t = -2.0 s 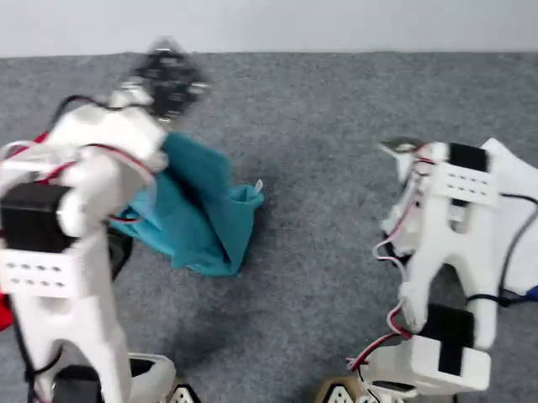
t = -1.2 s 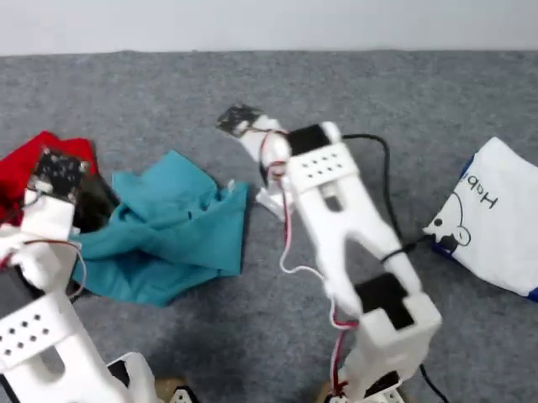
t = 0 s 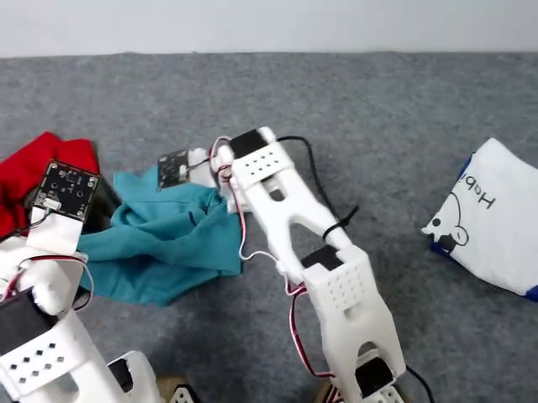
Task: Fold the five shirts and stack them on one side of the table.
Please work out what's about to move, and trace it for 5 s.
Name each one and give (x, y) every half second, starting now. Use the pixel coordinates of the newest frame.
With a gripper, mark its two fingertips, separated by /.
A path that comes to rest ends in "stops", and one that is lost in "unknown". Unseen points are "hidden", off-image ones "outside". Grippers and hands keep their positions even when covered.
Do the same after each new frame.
teal shirt: (161, 233) (161, 233) (169, 212) (204, 183) (224, 190) (245, 197) (248, 222) (246, 252) (245, 269) stops
left gripper: (60, 244)/(66, 246) (60, 244)/(66, 246) (41, 214)/(47, 215) (36, 169)/(43, 169) (42, 141)/(50, 141) (47, 113)/(56, 113) (67, 157)/(75, 158) (91, 219)/(98, 221) (105, 256)/(112, 259) stops
right gripper: (230, 196)/(235, 186) (229, 193)/(232, 188) (274, 158)/(278, 153) (337, 117)/(343, 112) (394, 119)/(400, 114) (451, 121)/(458, 116) (427, 157)/(435, 149) (384, 202)/(392, 190) (342, 222)/(358, 205) (312, 207)/(330, 191) (295, 200)/(310, 188)

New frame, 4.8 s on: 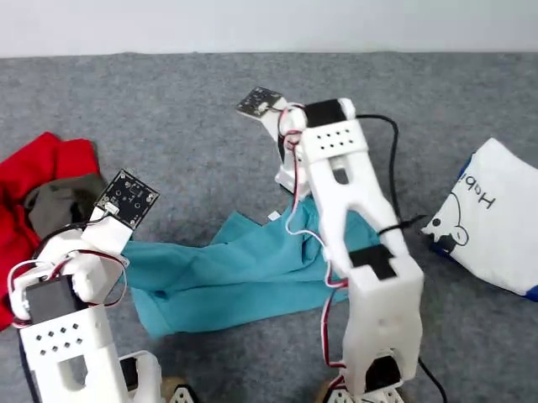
teal shirt: (248, 268) (248, 268) (248, 268) (248, 266) (244, 220) (244, 174) (261, 180) (262, 222) (277, 232) (284, 221) (284, 190)
left gripper: (105, 256)/(112, 259) (107, 258)/(113, 261) (108, 261)/(115, 263) (103, 253)/(109, 255) (76, 162)/(84, 163) (40, 72)/(48, 72) (0, 83)/(2, 85) (1, 125)/(6, 128) (73, 91)/(81, 92) (129, 77)/(136, 78) (144, 36)/(150, 39)
right gripper: (296, 198)/(313, 185) (294, 202)/(306, 193) (293, 206)/(300, 202) (295, 191)/(300, 188) (353, 139)/(359, 135) (434, 91)/(441, 88) (529, 114)/(536, 115) (526, 173)/(532, 175) (458, 128)/(468, 124) (413, 100)/(419, 97) (402, 69)/(408, 66)

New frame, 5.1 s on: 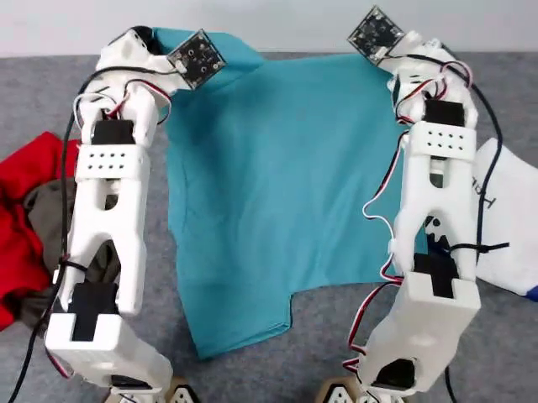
teal shirt: (284, 184) (286, 232) (288, 244) (290, 253) (291, 242) (291, 245) (290, 252) stops
left gripper: (146, 29)/(153, 31) (175, 144)/(182, 148) (186, 215)/(192, 218) (192, 269)/(198, 272) (183, 224)/(189, 227) (190, 235)/(196, 238) (199, 278)/(204, 281) (194, 285)/(210, 297) (190, 265)/(213, 282) (160, 252)/(181, 268) (141, 254)/(157, 265)
right gripper: (402, 64)/(408, 60) (408, 138)/(414, 135) (420, 180)/(426, 178) (429, 210)/(435, 208) (418, 153)/(424, 151) (415, 170)/(421, 168) (422, 211)/(428, 209) (424, 221)/(437, 220) (432, 207)/(449, 209) (394, 210)/(410, 211) (369, 241)/(384, 237)

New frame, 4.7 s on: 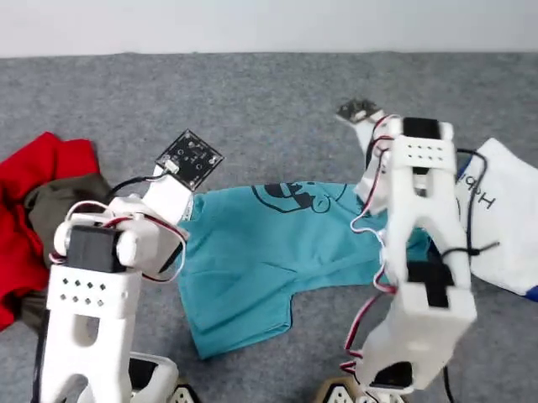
left gripper: (145, 249)/(165, 262) (138, 257)/(151, 267) (138, 257)/(151, 267) (138, 257)/(151, 267) (138, 257)/(151, 267) (138, 257)/(151, 267) (136, 259)/(150, 269) (159, 283)/(172, 293) (87, 287)/(101, 293) (15, 298)/(27, 299) (5, 304)/(16, 304)
right gripper: (373, 213)/(389, 213) (367, 260)/(380, 254) (389, 207)/(403, 207) (398, 199)/(409, 200) (407, 191)/(415, 193) (408, 189)/(416, 191) (384, 194)/(393, 194) (362, 224)/(372, 224) (323, 246)/(332, 243) (262, 269)/(272, 261) (232, 294)/(243, 285)

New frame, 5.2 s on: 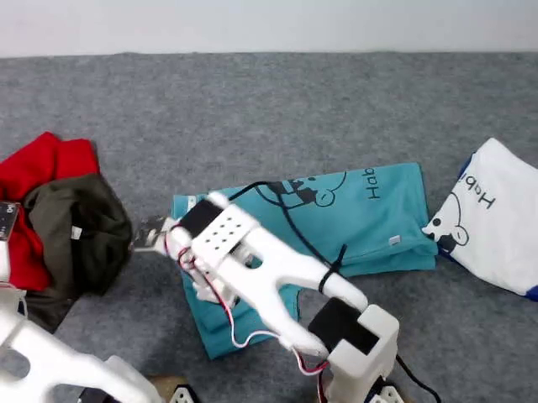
right gripper: (220, 304)/(232, 294) (221, 322)/(235, 311) (224, 315)/(235, 306) (226, 309)/(235, 302) (229, 303)/(235, 298) (233, 296)/(239, 292) (237, 279)/(243, 275) (239, 248)/(249, 239) (236, 232)/(249, 221) (233, 226)/(246, 214) (231, 215)/(245, 202)

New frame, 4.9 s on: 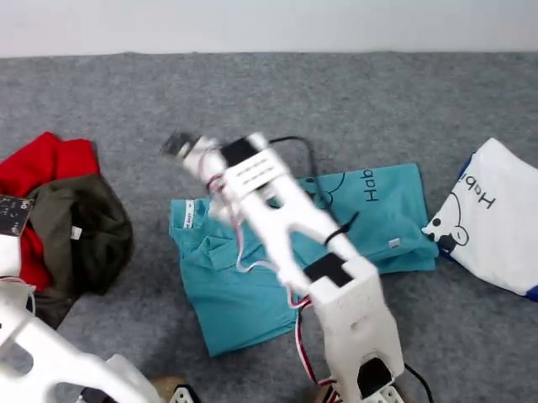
right gripper: (230, 222)/(244, 208) (233, 212)/(246, 201) (233, 240)/(242, 232) (237, 240)/(245, 234) (242, 233)/(250, 228) (237, 203)/(245, 198) (190, 254)/(198, 247) (182, 235)/(189, 228) (224, 270)/(232, 264) (205, 274)/(212, 267) (189, 276)/(197, 269)

